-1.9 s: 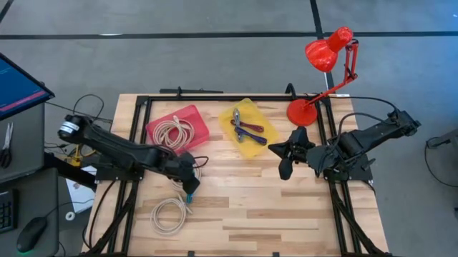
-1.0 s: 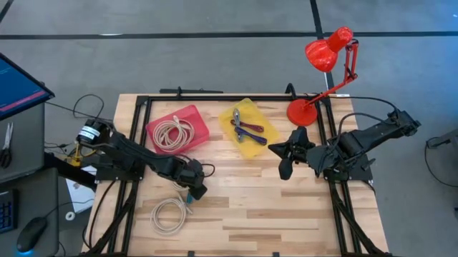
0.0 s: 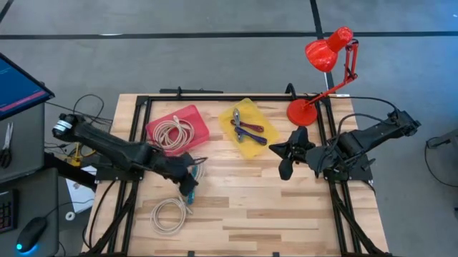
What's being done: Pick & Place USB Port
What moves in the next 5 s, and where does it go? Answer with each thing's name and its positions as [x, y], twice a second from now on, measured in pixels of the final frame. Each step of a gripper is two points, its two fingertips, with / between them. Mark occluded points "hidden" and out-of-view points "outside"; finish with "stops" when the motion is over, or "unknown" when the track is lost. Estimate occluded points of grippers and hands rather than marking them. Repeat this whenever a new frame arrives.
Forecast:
white coiled cable: [190, 171] [185, 138] [181, 120] [186, 125] [187, 128] stops
robot's left gripper: [197, 183]/[197, 183] [193, 150]/[194, 151] [194, 127]/[194, 127] [196, 128]/[197, 129] [196, 132]/[197, 133] [196, 134]/[202, 137] [195, 130]/[197, 132] [193, 145]/[193, 145] [197, 164]/[197, 164] [186, 176]/[186, 176] [188, 176]/[189, 176]

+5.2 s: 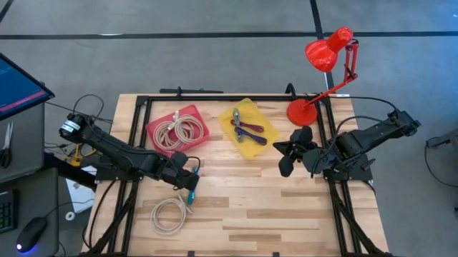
teal USB cable: [192, 186] [192, 186] [192, 186] [193, 186] [195, 186] [197, 185] [202, 178] [208, 169] [211, 166] stops
robot's left gripper: [188, 176]/[190, 177] [189, 176]/[193, 178] [190, 171]/[196, 174] [190, 179]/[198, 182] [193, 181]/[198, 183] [197, 183]/[198, 183] [204, 173]/[204, 173] [210, 165]/[210, 165] [212, 162]/[212, 162] stops
robot's right gripper: [274, 145]/[274, 145] [275, 145]/[275, 145] [275, 145]/[275, 145] [275, 145]/[275, 145] [275, 145]/[275, 145] [275, 146]/[275, 145] [275, 145]/[275, 145] [274, 145]/[274, 145] [268, 145]/[270, 143] [242, 157]/[247, 151] [220, 163]/[223, 158]

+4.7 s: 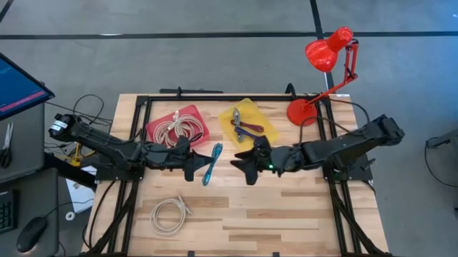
teal USB cable: [212, 164] [212, 164] [212, 164] [215, 161] [232, 148] [248, 133] [250, 136] [250, 140] stops
robot's left gripper: [213, 160]/[213, 160] [213, 160]/[213, 160] [213, 160]/[213, 160] [213, 159]/[213, 160] [213, 159]/[214, 161] [213, 159]/[214, 161] [213, 159]/[213, 161] [213, 159]/[213, 161] [213, 159]/[213, 161] [211, 166]/[211, 169] [192, 177]/[192, 177]
robot's right gripper: [231, 162]/[235, 156] [216, 159]/[219, 154] [215, 155]/[217, 153] [216, 154]/[216, 154] [229, 145]/[229, 145] [250, 124]/[250, 124] [247, 129]/[247, 129] [246, 132]/[248, 131] [234, 126]/[236, 124] [247, 127]/[248, 126] [250, 144]/[250, 143]

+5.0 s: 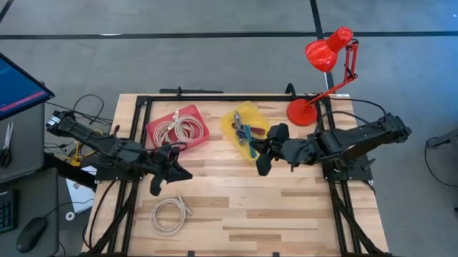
white coiled cable: [170, 216] [170, 216] [170, 216] [170, 216] [170, 216] [171, 216] [177, 216] [187, 195] [191, 150] [180, 133] [173, 133]
robot's left gripper: [192, 177]/[192, 177] [183, 189]/[183, 189] [164, 203]/[165, 203] [161, 206]/[162, 206] [161, 201]/[164, 208] [164, 202]/[167, 207] [170, 206]/[170, 206] [184, 189]/[184, 190] [183, 142]/[184, 142] [169, 127]/[169, 127] [155, 125]/[155, 126]
robot's right gripper: [250, 144]/[250, 143] [248, 156]/[248, 155] [245, 165]/[245, 165] [242, 162]/[243, 161] [243, 161]/[243, 161] [243, 161]/[244, 161] [244, 161]/[244, 161] [245, 161]/[245, 161] [245, 160]/[245, 159] [245, 159]/[245, 159] [247, 156]/[247, 155]

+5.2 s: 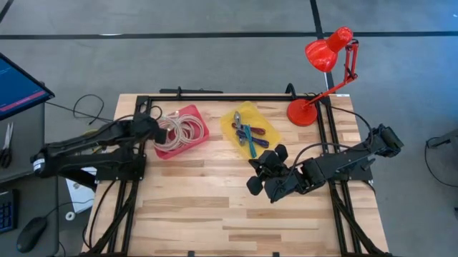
robot's left gripper: [152, 129]/[152, 129] [152, 131]/[154, 131] [165, 128]/[169, 128] [174, 125]/[177, 126] [180, 123]/[180, 123] [178, 129]/[178, 129] [172, 135]/[172, 135] [166, 130]/[166, 130] [163, 119]/[163, 119] [165, 112]/[165, 112] [165, 107]/[165, 107]
robot's right gripper: [247, 155]/[248, 155] [248, 155]/[248, 155] [248, 156]/[248, 155] [250, 153]/[250, 153] [258, 144]/[259, 144] [259, 153]/[259, 153] [253, 145]/[253, 145] [264, 136]/[264, 136] [272, 127]/[272, 127] [274, 119]/[274, 119] [275, 112]/[275, 112]

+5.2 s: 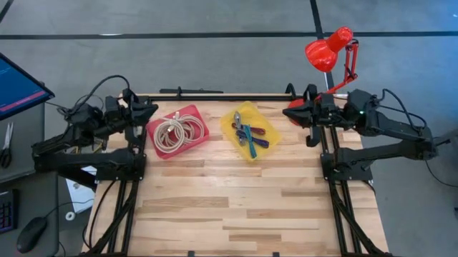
robot's left gripper: [160, 106]/[160, 106] [128, 104]/[128, 104] [107, 106]/[107, 106] [105, 106]/[105, 106] [105, 106]/[105, 106] [105, 106]/[105, 106] [116, 110]/[116, 110] [145, 124]/[145, 124] [173, 135]/[173, 135] [179, 142]/[179, 142] [180, 143]/[180, 144]
robot's right gripper: [281, 111]/[281, 111] [290, 115]/[290, 115] [301, 114]/[301, 114] [313, 112]/[313, 112] [335, 109]/[335, 109] [348, 109]/[348, 109] [335, 116]/[335, 116] [309, 126]/[309, 126] [297, 134]/[297, 134] [289, 142]/[289, 142] [288, 144]/[288, 144]

